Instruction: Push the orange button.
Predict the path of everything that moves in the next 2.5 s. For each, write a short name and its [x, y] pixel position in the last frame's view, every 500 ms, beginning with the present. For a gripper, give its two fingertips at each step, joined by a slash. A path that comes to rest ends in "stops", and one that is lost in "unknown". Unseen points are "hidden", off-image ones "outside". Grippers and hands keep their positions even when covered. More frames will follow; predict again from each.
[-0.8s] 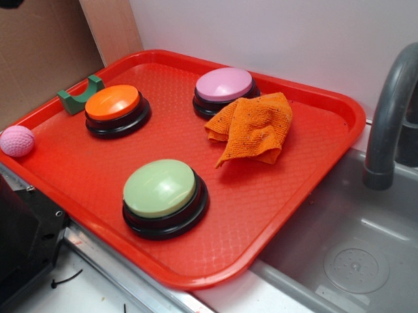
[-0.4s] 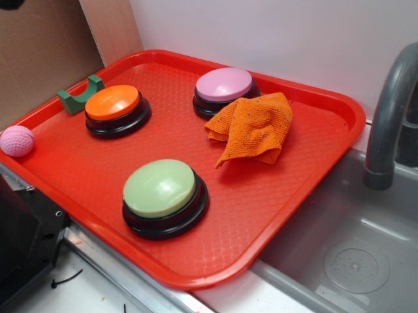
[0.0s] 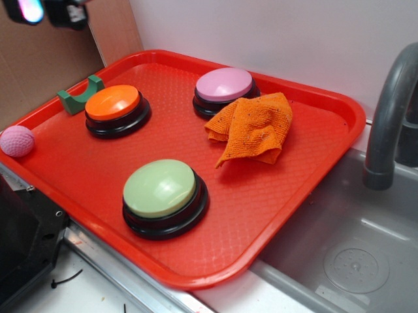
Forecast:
robot's right gripper: [40, 21]/[78, 26] [74, 51]/[109, 58] [90, 79]/[121, 91] [101, 88]/[132, 101] [88, 73]/[120, 84] [61, 38]/[96, 48]

